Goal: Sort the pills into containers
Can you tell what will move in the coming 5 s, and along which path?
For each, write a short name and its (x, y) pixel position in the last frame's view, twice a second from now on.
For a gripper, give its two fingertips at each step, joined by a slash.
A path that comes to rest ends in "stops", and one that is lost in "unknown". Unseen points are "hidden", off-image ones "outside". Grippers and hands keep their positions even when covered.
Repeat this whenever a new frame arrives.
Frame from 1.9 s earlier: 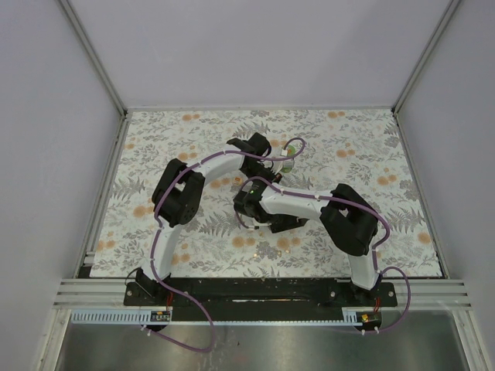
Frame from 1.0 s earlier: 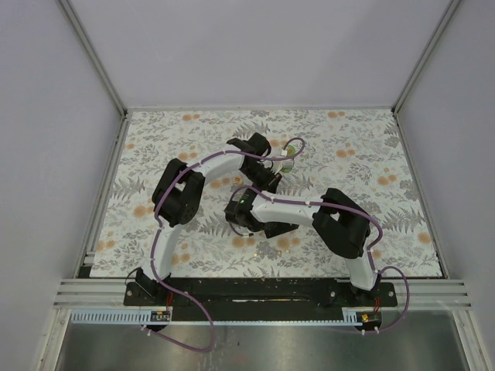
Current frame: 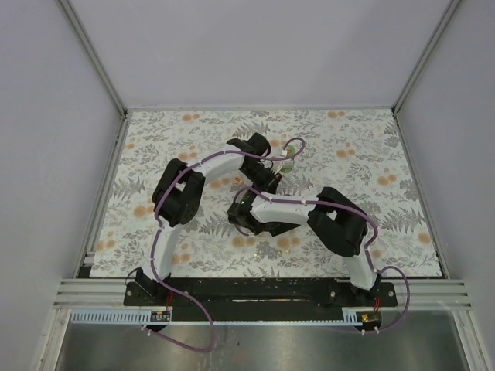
robot's right gripper: (307, 214)/(300, 199) (305, 213)/(298, 199) (303, 214)/(296, 200) (303, 215)/(296, 200) (300, 215)/(294, 199) (302, 216)/(298, 200) (304, 223)/(304, 206) (300, 222)/(304, 205) (301, 208)/(309, 194) (306, 196)/(317, 185) (310, 194)/(322, 184)

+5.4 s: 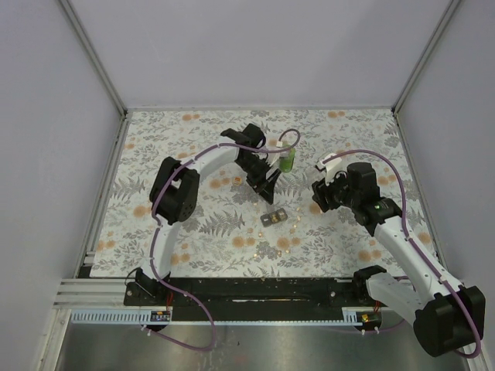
clear plastic pill bottle: (316, 185) (314, 184) (313, 184) (312, 185) (312, 185) (312, 186) (310, 187) (291, 191) (283, 192) stops
small amber bottle cap: (238, 181) (238, 181) (238, 181) (238, 181) (237, 181) (237, 180) (237, 179) (264, 166) (267, 171) (265, 176) (265, 179)
robot's left gripper: (266, 194)/(272, 202) (231, 157)/(244, 167) (225, 165)/(239, 176) (228, 171)/(242, 183) (230, 175)/(242, 186) (235, 180)/(241, 185) (238, 172)/(244, 178) (261, 165)/(263, 171) (270, 172)/(270, 179) (267, 176)/(267, 183) (267, 180)/(267, 187)
robot's right gripper: (313, 197)/(325, 187) (312, 199)/(324, 189) (311, 198)/(323, 188) (310, 200)/(322, 190) (310, 200)/(321, 190) (310, 200)/(321, 190) (307, 201)/(317, 190) (287, 207)/(293, 194) (279, 208)/(283, 195) (280, 213)/(284, 200) (279, 212)/(284, 199)

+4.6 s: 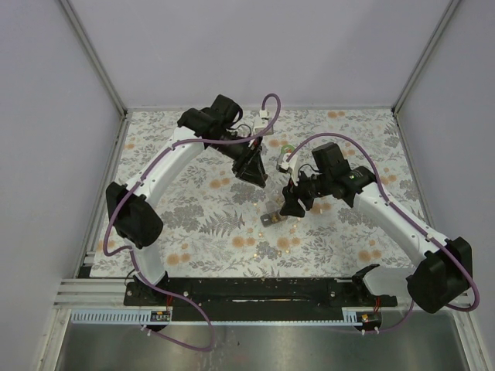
clear plastic pill bottle: (282, 193) (281, 193) (281, 194) (280, 194) (279, 196) (276, 198) (273, 201) (272, 201) (271, 202) (274, 201) (280, 195)
small amber bottle cap: (264, 177) (265, 179) (266, 180) (265, 182) (265, 184) (263, 186) (261, 189) (260, 190) (261, 192) (264, 191) (268, 183)
robot's left gripper: (266, 178)/(266, 185) (267, 181)/(267, 188) (268, 180)/(268, 188) (268, 183)/(267, 190) (269, 185)/(268, 192) (266, 186)/(265, 195) (265, 190)/(262, 200) (266, 192)/(261, 204) (270, 195)/(259, 215) (268, 178)/(260, 205) (266, 172)/(269, 193)
robot's right gripper: (280, 213)/(284, 200) (280, 212)/(284, 199) (280, 214)/(284, 201) (280, 214)/(284, 201) (280, 216)/(285, 203) (277, 217)/(280, 205) (277, 221)/(278, 210) (277, 225)/(276, 215) (276, 223)/(273, 213) (281, 224)/(280, 211) (281, 213)/(285, 200)

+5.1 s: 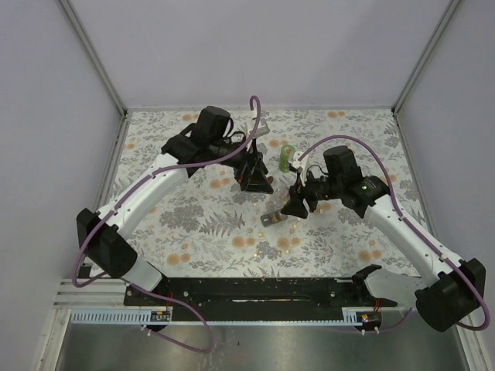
small amber bottle cap: (269, 181) (270, 181) (270, 182) (270, 183) (269, 185) (269, 185) (267, 182) (266, 183) (267, 186) (268, 188) (267, 191)
robot's left gripper: (268, 173)/(273, 190) (270, 174)/(277, 186) (272, 179)/(277, 188) (271, 183)/(275, 189) (271, 183)/(273, 191) (270, 188)/(271, 196) (268, 183)/(269, 191) (268, 187)/(269, 194) (269, 189)/(269, 196) (271, 191)/(272, 199) (271, 192)/(270, 201)
robot's right gripper: (281, 211)/(286, 198) (281, 211)/(286, 197) (281, 211)/(286, 198) (281, 211)/(286, 198) (281, 216)/(285, 202) (282, 218)/(285, 204) stops

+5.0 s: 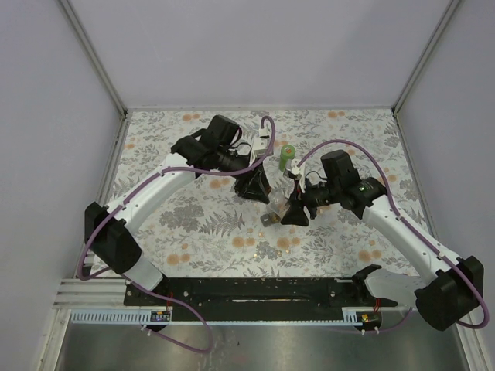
small amber bottle cap: (267, 191) (264, 197) (262, 202) (262, 203) (266, 196) (270, 187) (272, 183) (272, 183) (272, 184) (271, 186) (270, 190)
robot's left gripper: (271, 192)/(270, 201) (270, 197)/(267, 208) (270, 201)/(265, 213) (275, 199)/(262, 226) (267, 185)/(263, 210) (267, 184)/(272, 198) (273, 184)/(280, 193) (273, 184)/(279, 192) (273, 185)/(277, 192) (271, 188)/(272, 197) (271, 193)/(271, 201)
robot's right gripper: (281, 222)/(283, 208) (280, 228)/(281, 216) (280, 232)/(280, 221) (279, 230)/(278, 218) (282, 225)/(283, 212) (283, 215)/(287, 201) (283, 212)/(288, 198) (283, 213)/(288, 199) (282, 213)/(288, 200) (282, 223)/(285, 210) (282, 225)/(285, 211)

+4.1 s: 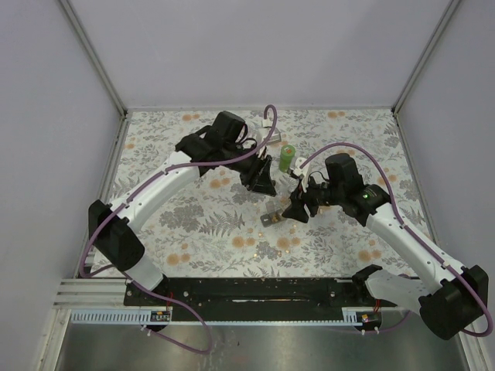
clear plastic pill bottle: (282, 196) (281, 200) (281, 203) (280, 206) (279, 206) (276, 207) (274, 212) (274, 215) (274, 212) (275, 204) (282, 196)
small amber bottle cap: (272, 184) (271, 187) (270, 191) (268, 193) (267, 194) (265, 196) (262, 202) (261, 206) (262, 203) (265, 194) (271, 184)
robot's left gripper: (273, 186)/(276, 193) (271, 191)/(272, 199) (271, 193)/(271, 201) (271, 196)/(271, 204) (271, 196)/(271, 204) (270, 197)/(268, 207) (269, 203)/(265, 215) (269, 205)/(264, 217) (272, 204)/(260, 231) (267, 191)/(265, 213) (268, 181)/(274, 195)
robot's right gripper: (282, 215)/(287, 201) (282, 224)/(285, 211) (282, 225)/(285, 211) (283, 224)/(286, 211) (282, 224)/(285, 210) (279, 228)/(280, 216) (280, 233)/(279, 223) (280, 236)/(278, 227) (279, 232)/(276, 222) (280, 225)/(281, 213) (283, 214)/(287, 200)

